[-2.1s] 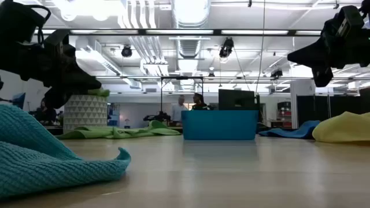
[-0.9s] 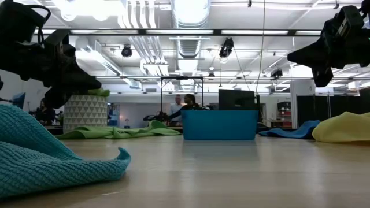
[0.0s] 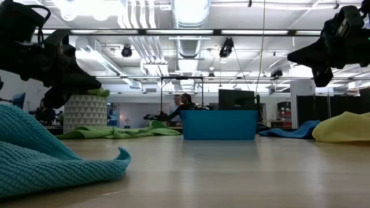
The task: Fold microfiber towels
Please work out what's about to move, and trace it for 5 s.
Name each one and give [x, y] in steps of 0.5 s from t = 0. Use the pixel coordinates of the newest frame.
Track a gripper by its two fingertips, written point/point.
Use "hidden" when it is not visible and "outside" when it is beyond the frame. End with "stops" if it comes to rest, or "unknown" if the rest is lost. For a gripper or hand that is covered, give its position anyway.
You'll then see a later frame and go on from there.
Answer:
robot's left gripper: [99, 95]/[99, 95] [99, 95]/[99, 95] [99, 95]/[99, 95] [99, 95]/[99, 95] [99, 95]/[99, 95] [99, 95]/[99, 95] [99, 93]/[99, 93] [109, 43]/[109, 43] [103, 12]/[103, 12] outside outside
robot's right gripper: [286, 58]/[286, 58] [286, 58]/[286, 58] [286, 58]/[286, 58] [286, 58]/[286, 58] [286, 38]/[286, 38] [292, 16]/[292, 16] [290, 26]/[290, 26] [295, 29]/[295, 29] [298, 11]/[298, 11] outside [273, 1]/[273, 1]

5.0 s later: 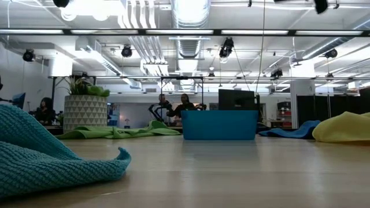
blue microfiber towel: [296, 131] [296, 131] [296, 131] [296, 131] [296, 131] [296, 129] [297, 126] [289, 110] [280, 100] [272, 84] [242, 71]
robot's left gripper: outside outside [129, 1]/[129, 1] [144, 0]/[144, 0] outside outside outside [144, 1]/[144, 1] outside outside outside
robot's right gripper: [273, 1]/[273, 1] [274, 30]/[274, 30] [322, 71]/[322, 71] [305, 97]/[310, 96] [315, 126]/[318, 122] [320, 137]/[322, 134] [309, 111]/[309, 111] [280, 60]/[280, 60] [270, 37]/[270, 37] [264, 16]/[264, 16] outside

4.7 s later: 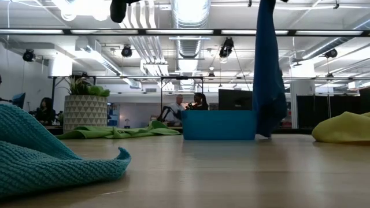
blue microfiber towel: [268, 76] [224, 68] [203, 66] [185, 66] [186, 62] [176, 43] [160, 21] [166, 12] [174, 21] [186, 45] [193, 65]
robot's left gripper: outside outside outside outside outside [174, 15]/[182, 18] [156, 8]/[167, 19] outside outside outside outside
robot's right gripper: [263, 1]/[263, 1] outside outside outside outside outside outside outside outside outside outside

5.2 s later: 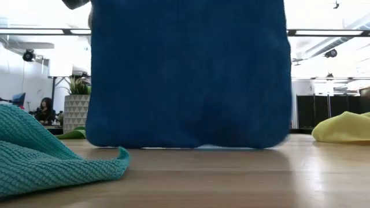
blue microfiber towel: [190, 65] [188, 38] [272, 159] [269, 162] [269, 163] [268, 163] [266, 160] [263, 152] [251, 140] [249, 140] [241, 133]
robot's left gripper: outside outside [89, 37]/[89, 37] [132, 59]/[132, 59] [206, 85]/[206, 85] [217, 152]/[217, 152] [240, 133]/[240, 133] [203, 156]/[203, 156] [140, 141]/[140, 141] [156, 123]/[157, 123] [160, 149]/[163, 149]
robot's right gripper: outside outside [319, 47]/[319, 47] [306, 87]/[306, 87] [310, 91]/[310, 91] [308, 91]/[308, 91] [301, 92]/[301, 92] [296, 92]/[296, 92] [273, 96]/[273, 96] [264, 94]/[264, 94] [266, 92]/[266, 92]

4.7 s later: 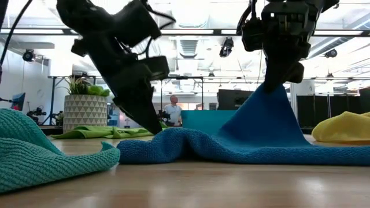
blue microfiber towel: [249, 140] [236, 129] [223, 119] [206, 101] [200, 105] [217, 151] [211, 151] [208, 154] [208, 154] [206, 155] [205, 156]
teal waffle-weave towel: [34, 157] [34, 157] [35, 157] [34, 157] [34, 158] [34, 159] [34, 159] [35, 158] [35, 158] [19, 162] hidden
robot's left gripper: [158, 132]/[160, 131] [152, 160]/[153, 161] [151, 106]/[151, 106] outside [93, 33]/[93, 33] [131, 113]/[131, 113] [137, 127]/[137, 127] [138, 121]/[141, 123] [93, 121]/[87, 112] outside outside
robot's right gripper: [266, 93]/[266, 93] [266, 92]/[267, 92] [264, 85]/[264, 85] outside [312, 16]/[312, 16] [275, 114]/[275, 114] [267, 129]/[267, 129] [248, 113]/[252, 113] [251, 62]/[255, 68] [257, 69]/[263, 75] [268, 72]/[271, 77]

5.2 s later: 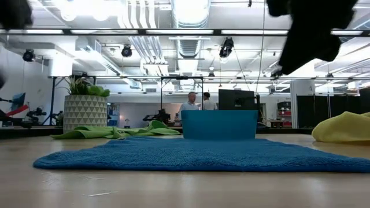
blue microfiber towel: [205, 156] [205, 156] [205, 156] [205, 156] [205, 156] [205, 156] [207, 149] [213, 133] [218, 131] [214, 137] [213, 137]
robot's left gripper: outside [33, 63]/[27, 61] [78, 129]/[32, 135] [70, 171]/[51, 178] [66, 171]/[65, 172] [67, 170]/[67, 170] [60, 159]/[59, 159] [71, 95]/[71, 95] [115, 100]/[115, 100] [131, 105]/[131, 105] [133, 113]/[133, 113]
robot's right gripper: [282, 67]/[283, 73] [343, 56]/[327, 67] outside/[349, 113] outside/[342, 94] outside/[338, 100] outside/[346, 174] outside outside [320, 110]/[320, 110] [303, 125]/[303, 125] [286, 127]/[286, 127]

